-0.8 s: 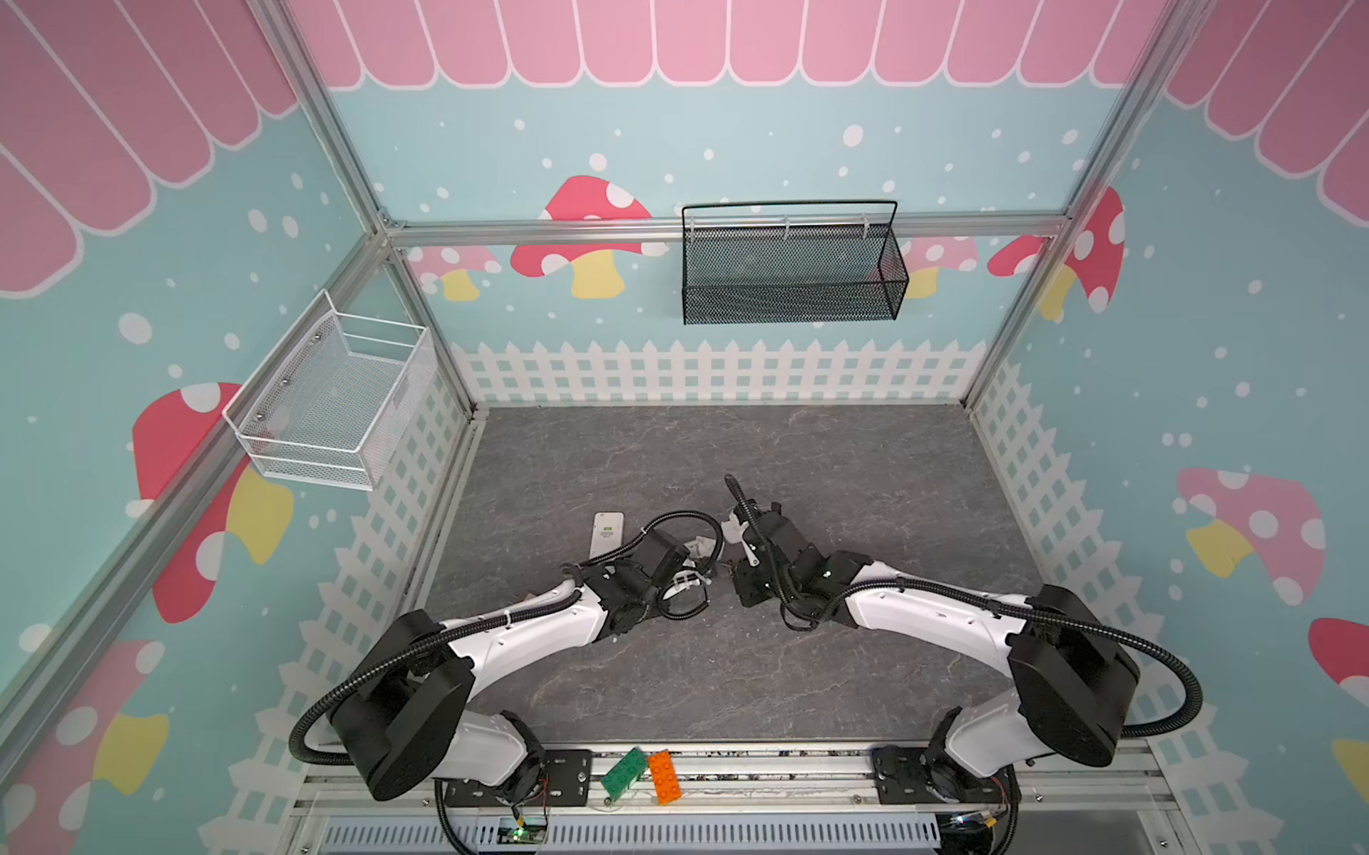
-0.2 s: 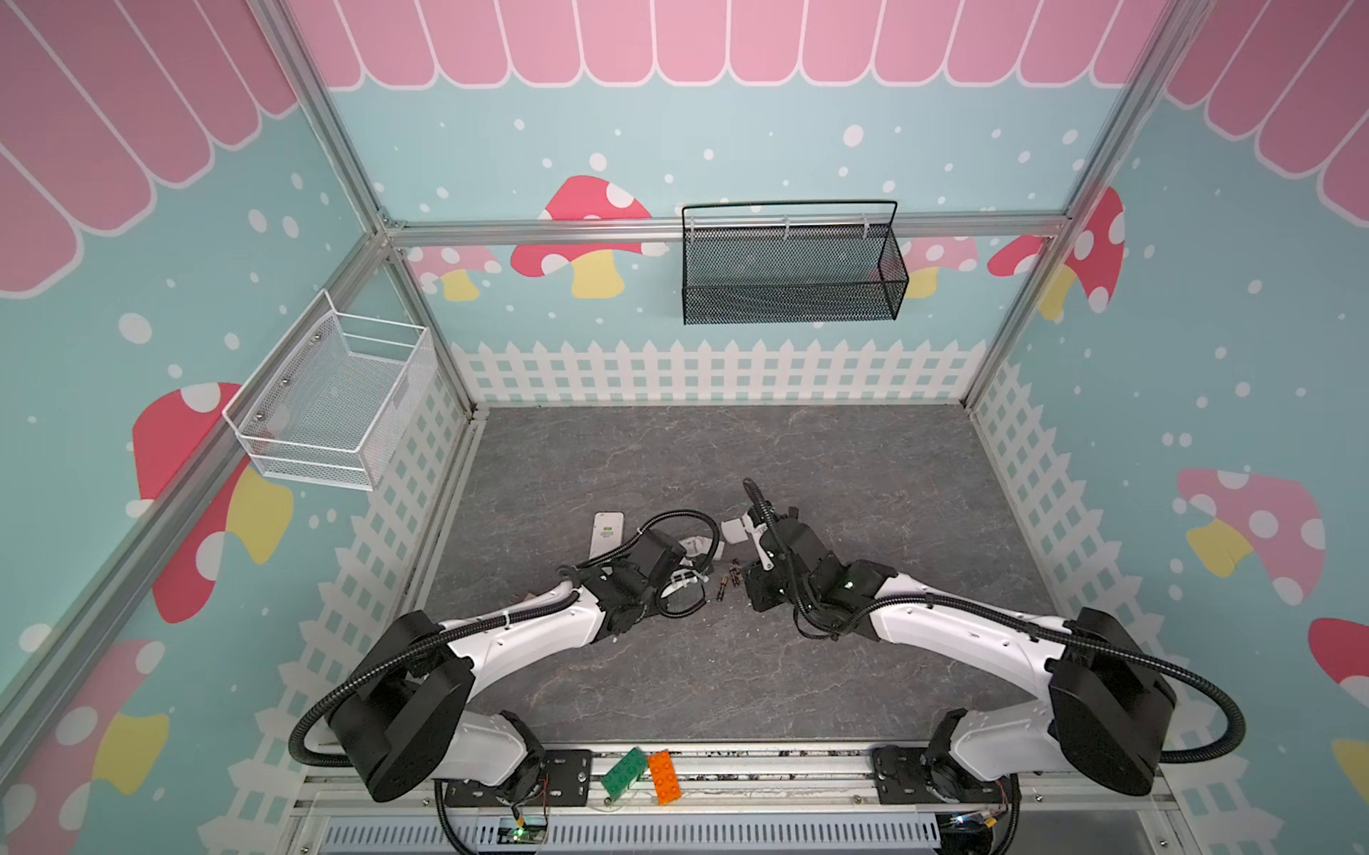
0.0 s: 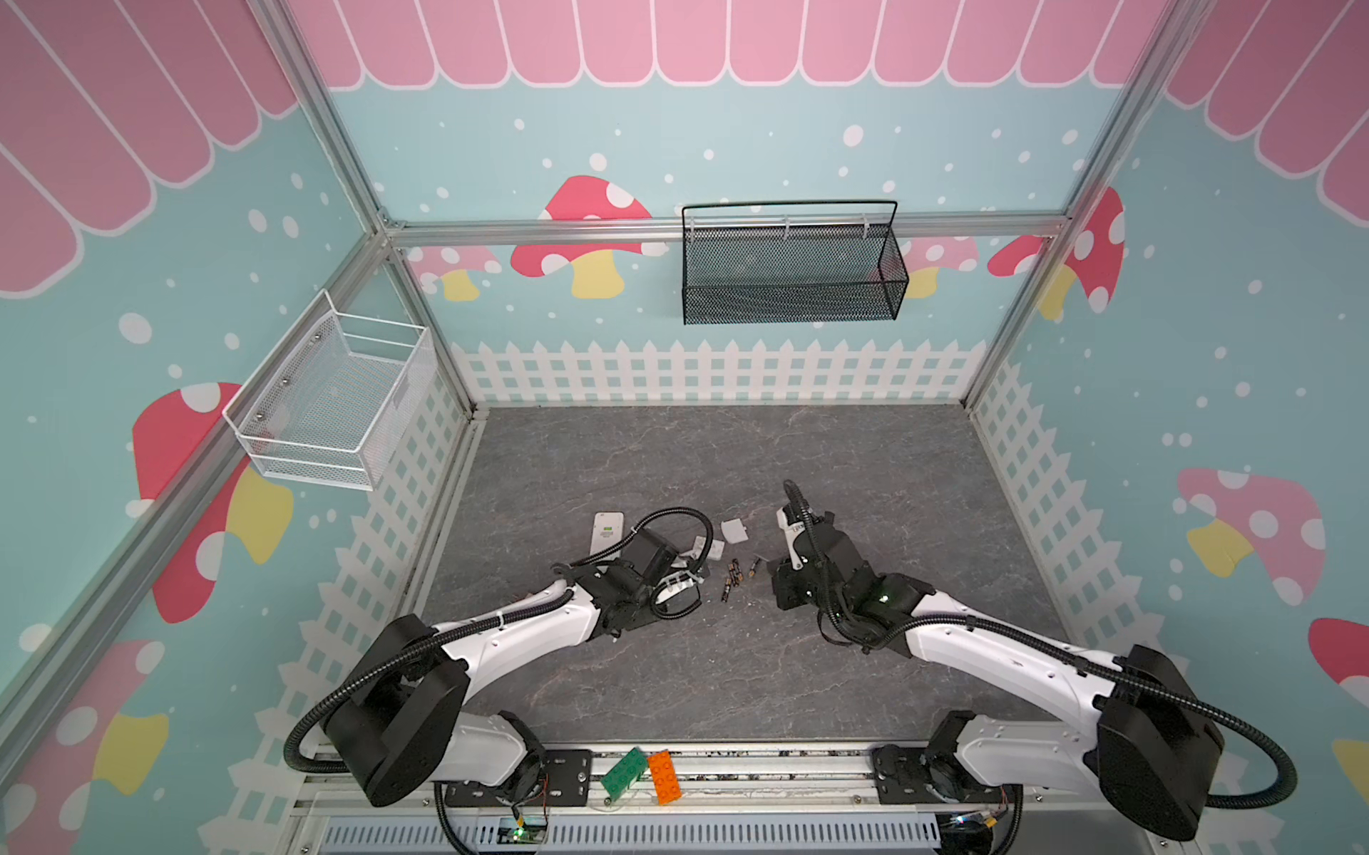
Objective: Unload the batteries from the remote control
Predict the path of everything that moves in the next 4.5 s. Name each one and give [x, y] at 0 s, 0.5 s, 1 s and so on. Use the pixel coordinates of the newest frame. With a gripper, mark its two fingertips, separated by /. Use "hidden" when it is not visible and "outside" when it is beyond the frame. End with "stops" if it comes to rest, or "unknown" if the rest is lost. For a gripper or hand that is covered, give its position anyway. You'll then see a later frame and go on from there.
robot's left gripper: [644, 572]/[653, 598] [649, 604]/[658, 643] [639, 573]/[658, 626] [585, 516]/[629, 549] [560, 510]/[611, 523] [570, 506]/[619, 516] [549, 502]/[599, 503] [540, 509]/[589, 511] stops
robot's right gripper: [771, 564]/[778, 563] [820, 548]/[827, 548] [818, 540]/[826, 540] [810, 548]/[825, 549] [807, 540]/[841, 539] [840, 516]/[895, 514] [900, 536]/[959, 539] [890, 523]/[945, 522] stops

